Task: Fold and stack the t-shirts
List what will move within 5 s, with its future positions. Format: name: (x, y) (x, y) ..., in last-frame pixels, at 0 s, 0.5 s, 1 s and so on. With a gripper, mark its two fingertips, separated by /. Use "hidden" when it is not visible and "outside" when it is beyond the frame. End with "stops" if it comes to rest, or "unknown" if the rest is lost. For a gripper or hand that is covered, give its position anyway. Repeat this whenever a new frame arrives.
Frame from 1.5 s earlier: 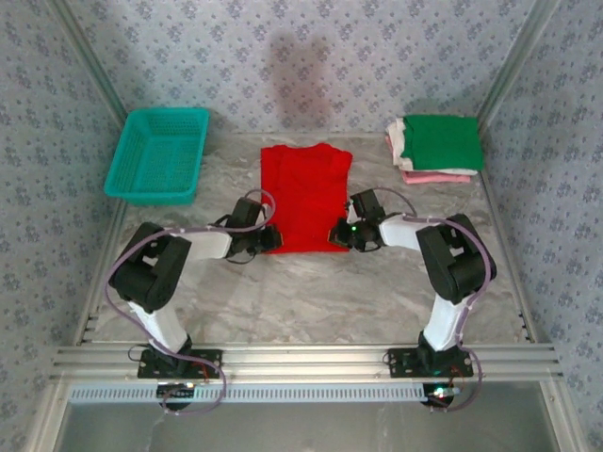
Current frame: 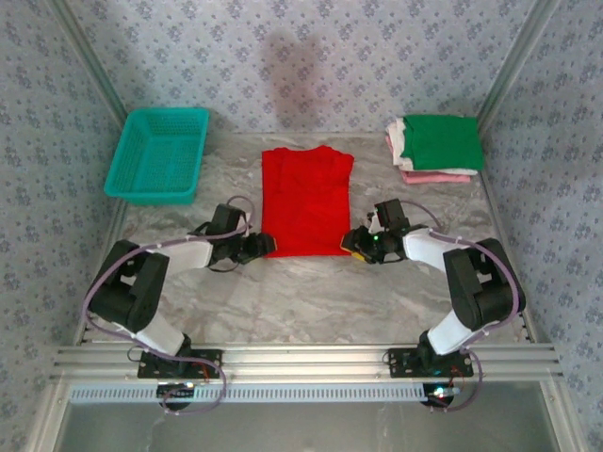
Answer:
red t-shirt: (306, 202) (306, 202) (306, 202) (306, 202) (306, 202) (305, 211) (304, 226) (303, 241) (302, 236) (302, 226) (302, 217)
robot's left gripper: (263, 253)/(275, 248) (265, 253)/(277, 248) (269, 250)/(269, 250) (268, 250)/(268, 250) (268, 250)/(268, 250) (267, 249)/(267, 249) (264, 257)/(264, 257) (263, 292)/(263, 292) (254, 250)/(254, 250) (255, 220)/(255, 220) (253, 199)/(253, 199)
robot's right gripper: (343, 246)/(352, 253) (342, 245)/(352, 252) (344, 248)/(354, 255) (340, 249)/(350, 256) (338, 243)/(348, 250) (343, 246)/(344, 246) (342, 255)/(342, 255) (347, 286)/(347, 286) (347, 241)/(348, 241) (345, 213)/(345, 213) (339, 187)/(340, 188)

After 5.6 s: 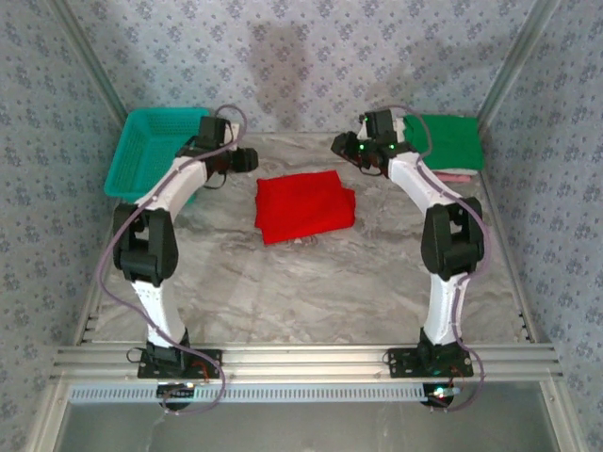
red t-shirt: (304, 207) (304, 207) (304, 206) (307, 210) (307, 211) (306, 211) (305, 208) (311, 202) (336, 177) (375, 148) (406, 128)
robot's left gripper: (240, 162)/(254, 161) (262, 190)/(272, 189) (263, 218)/(270, 216) (260, 203)/(269, 201) (261, 212)/(271, 210) (266, 211)/(276, 209) (268, 211)/(277, 209) (249, 189)/(265, 187) (243, 197)/(261, 196) (258, 195)/(278, 197) (261, 183)/(284, 192)
robot's right gripper: (334, 147)/(344, 152) (329, 177)/(329, 177) (329, 207)/(330, 207) (331, 201)/(343, 207) (347, 202)/(366, 213) (327, 208)/(342, 215) (328, 209)/(332, 211) (339, 198)/(340, 198) (356, 156)/(357, 156) (391, 119)/(392, 119) (424, 100)/(425, 99)

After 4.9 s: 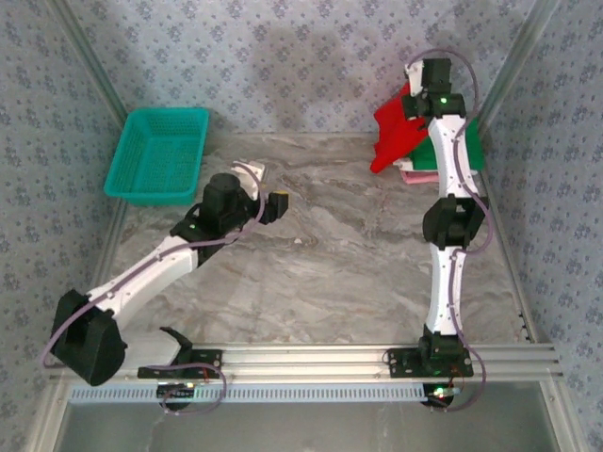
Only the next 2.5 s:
red t-shirt: (403, 127) (416, 130) (428, 133) (434, 135) stops
robot's left gripper: (265, 186)/(286, 194) (258, 184)/(282, 194) (249, 183)/(278, 192) (174, 204)/(210, 198) (150, 229)/(183, 219) (165, 229)/(197, 223)
robot's right gripper: (416, 100)/(417, 100) (456, 94)/(457, 94) (462, 109)/(497, 105) (435, 141)/(473, 150) (414, 228)/(449, 235) (408, 214)/(441, 218)

